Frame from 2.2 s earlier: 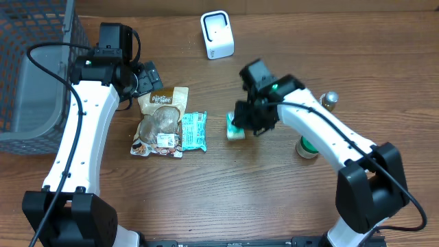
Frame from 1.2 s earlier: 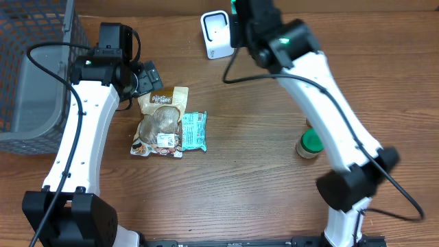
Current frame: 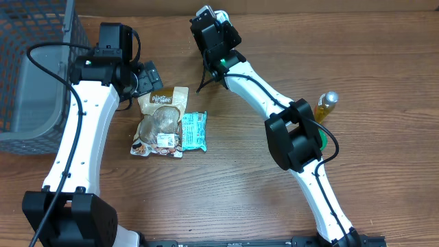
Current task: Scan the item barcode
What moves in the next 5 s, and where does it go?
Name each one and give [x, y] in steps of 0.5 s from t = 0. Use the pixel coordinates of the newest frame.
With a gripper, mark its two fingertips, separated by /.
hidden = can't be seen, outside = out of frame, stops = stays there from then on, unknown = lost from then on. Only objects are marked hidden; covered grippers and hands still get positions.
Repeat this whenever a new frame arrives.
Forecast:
small teal tissue pack: [222, 21] [232, 31] [268, 113] [269, 131] stops
robot's left gripper: [119, 97]/[152, 82] [119, 97]/[152, 82] [119, 97]/[152, 82] [119, 97]/[152, 82] [119, 97]/[152, 82] [119, 97]/[152, 82] [119, 97]/[152, 82] [119, 96]/[152, 82] [119, 97]/[152, 82] [127, 98]/[160, 82] [139, 96]/[151, 90]
robot's right gripper: [227, 28]/[227, 28] [242, 41]/[242, 41] [271, 108]/[271, 108] [260, 123]/[284, 123] [255, 105]/[290, 107] [264, 89]/[301, 92] stops

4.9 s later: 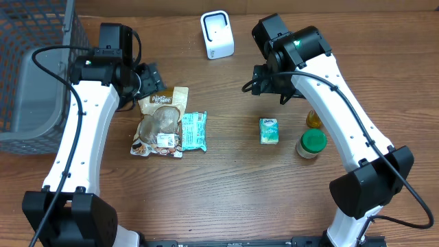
robot's left gripper: [132, 97]/[157, 85] [145, 101]/[145, 101] [142, 103]/[148, 101] [144, 105]/[152, 102] [157, 104]/[170, 101] [152, 105]/[175, 100] [157, 108]/[172, 106] [173, 125]/[185, 123] [173, 124]/[187, 122] [174, 123]/[188, 121] [174, 121]/[189, 119]
robot's right gripper: [264, 89]/[301, 92] [264, 89]/[301, 92] [264, 89]/[301, 92] [264, 89]/[301, 92] [264, 89]/[301, 92] [264, 89]/[301, 92] [264, 88]/[301, 92] [264, 88]/[301, 92] [259, 81]/[296, 85] [309, 47]/[348, 62] [344, 44]/[381, 64]

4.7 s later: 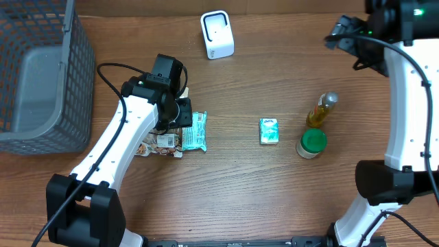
robot's left gripper: [174, 123]/[188, 120] [175, 121]/[188, 119] [175, 119]/[189, 117] [179, 116]/[179, 116] [180, 122]/[181, 122] [181, 125]/[182, 124] [186, 126]/[188, 126] [187, 126]/[190, 126] [187, 126]/[190, 126] [189, 134]/[192, 133] [192, 135]/[197, 135]

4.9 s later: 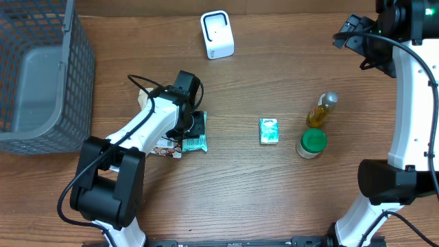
teal snack packet: [195, 132] [199, 135] [204, 138] [207, 141] stops
robot's left gripper: [191, 135]/[196, 134] [203, 140]/[209, 140] [209, 145]/[210, 145] [205, 131]/[217, 131] [202, 140]/[214, 140] [200, 140]/[215, 141] [198, 134]/[209, 134] [195, 126]/[207, 126] [193, 132]/[211, 131] [195, 128]/[215, 128] [198, 152]/[214, 154]

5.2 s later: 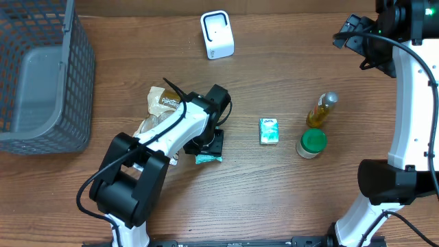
robot's left gripper: [198, 153]/[214, 154] [197, 153]/[213, 155] [198, 138]/[216, 138] [196, 133]/[197, 133] [194, 137]/[198, 136] [199, 139]/[200, 139] [191, 127]/[213, 126] [189, 144]/[211, 144] [196, 152]/[213, 152] [202, 153]/[212, 152] [203, 155]/[215, 155]

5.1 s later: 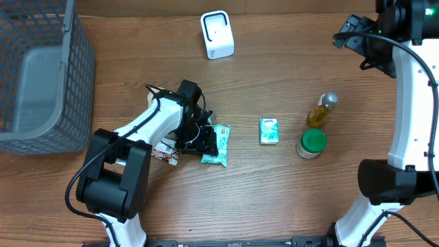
teal snack packet: [216, 145] [216, 145] [216, 145] [216, 144] [205, 140] [192, 137] [203, 136] [219, 136] [222, 137] stops
robot's left gripper: [204, 155]/[216, 155] [203, 154]/[216, 154] [202, 152]/[218, 151] [209, 155]/[214, 154] [198, 146]/[200, 146] [183, 143]/[184, 143] [200, 142]/[202, 142] [211, 141]/[213, 142] [213, 140]/[218, 141] [209, 146]/[222, 147] [210, 148]/[223, 148]

